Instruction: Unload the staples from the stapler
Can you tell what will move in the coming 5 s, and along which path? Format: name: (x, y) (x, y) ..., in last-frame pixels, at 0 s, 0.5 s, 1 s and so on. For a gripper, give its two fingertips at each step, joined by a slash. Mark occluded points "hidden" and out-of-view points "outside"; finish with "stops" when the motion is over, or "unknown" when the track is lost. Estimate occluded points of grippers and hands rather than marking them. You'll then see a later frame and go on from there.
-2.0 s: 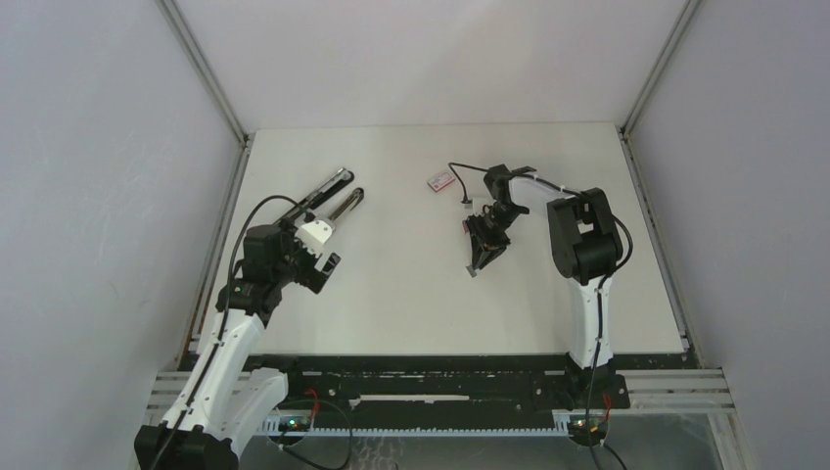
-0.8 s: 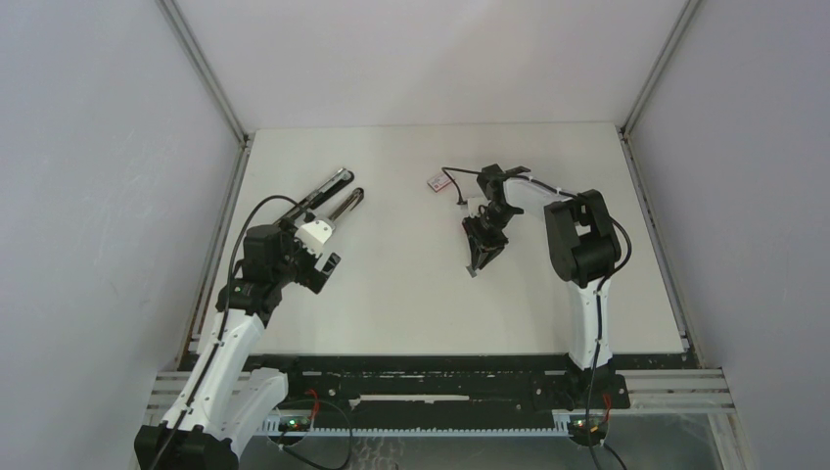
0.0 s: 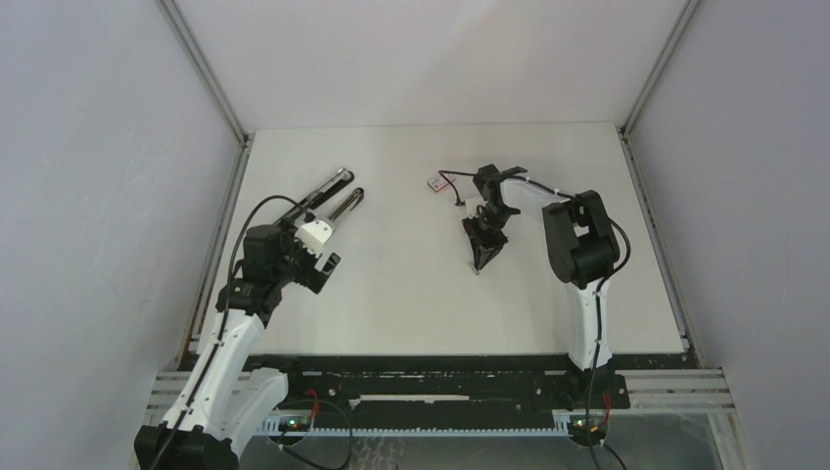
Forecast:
robot's right gripper: (477, 269)/(479, 268) (477, 269)/(479, 268) (480, 267)/(481, 267) (481, 266)/(483, 265) (485, 262)/(488, 260) (482, 262)/(489, 258) (480, 257)/(487, 253) (475, 266)/(483, 261) (474, 272)/(481, 267) stops

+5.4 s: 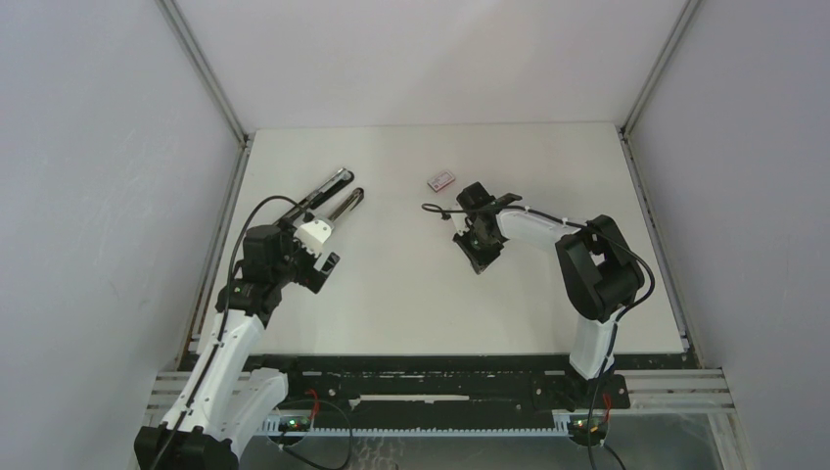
small silver staple strip: (475, 267) (475, 267) (473, 269) (462, 266) (448, 265) (446, 269) (446, 270) (448, 268) (449, 267) (450, 267) (457, 267)
robot's right gripper: (477, 271)/(479, 270) (477, 271)/(479, 270) (477, 271)/(479, 270) (464, 268)/(465, 267) (452, 268)/(453, 267) (450, 272)/(451, 272) (452, 272)/(453, 272) (454, 271)/(455, 271) (455, 271)/(456, 271) (455, 271)/(458, 271) (458, 268)/(464, 268)

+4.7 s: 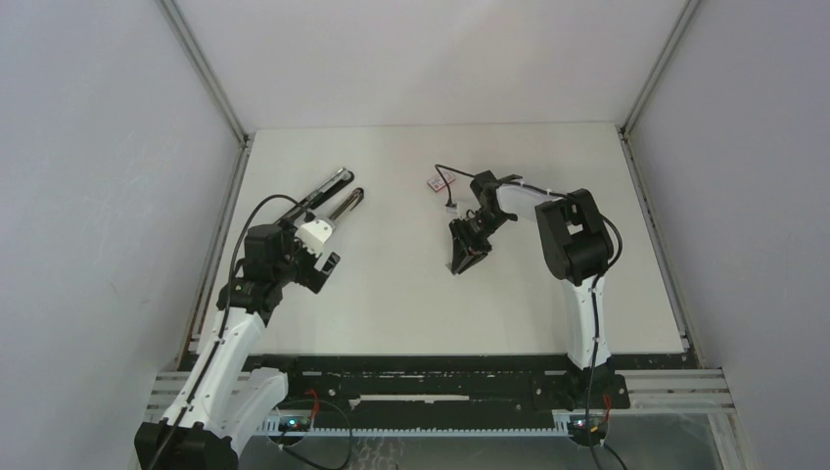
small silver staple strip: (451, 267) (461, 266) (469, 263) (474, 260) (478, 256) (479, 254) (480, 254) (480, 254) (479, 254) (479, 253) (485, 243)
robot's right gripper: (455, 271)/(459, 271) (462, 265)/(470, 263) (463, 264)/(476, 258) (469, 263)/(483, 253) (474, 261)/(491, 246) (477, 260)/(486, 249) (478, 259)/(483, 252) (477, 259)/(481, 254) (474, 260)/(479, 253) (474, 257)/(477, 254) (477, 250)/(480, 247)

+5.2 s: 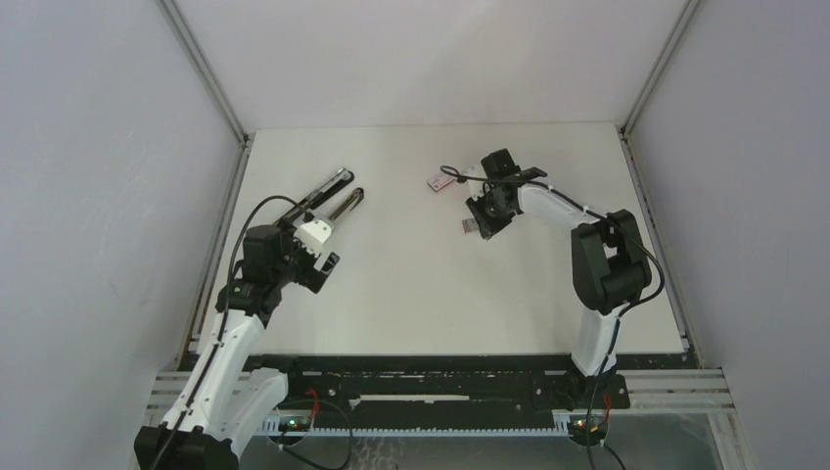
small silver staple strip: (489, 236) (492, 240) (492, 240) (492, 240) (492, 240) (492, 239) (492, 234) (487, 220) (482, 219) stops
robot's right gripper: (482, 237)/(486, 234) (480, 225)/(485, 222) (490, 243)/(499, 239) (489, 241)/(497, 237) (492, 241)/(496, 240) (493, 240)/(496, 239) (493, 234)/(495, 233) (484, 212)/(487, 211) (480, 221)/(482, 220) stops

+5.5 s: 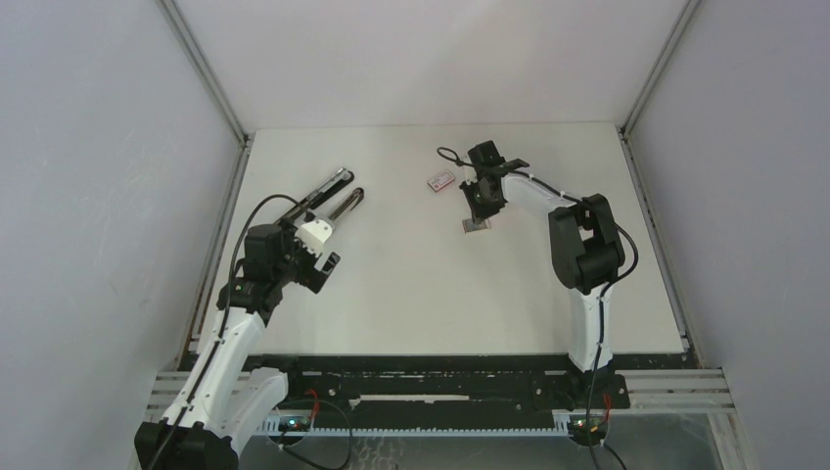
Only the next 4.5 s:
robot's right gripper: (475, 221)/(478, 220) (475, 224)/(478, 223) (476, 224)/(478, 223) (476, 225)/(479, 224) (477, 227)/(479, 226) (475, 228)/(480, 226) (474, 227)/(483, 224) (470, 222)/(485, 216) (459, 225)/(480, 217) (461, 230)/(481, 222)

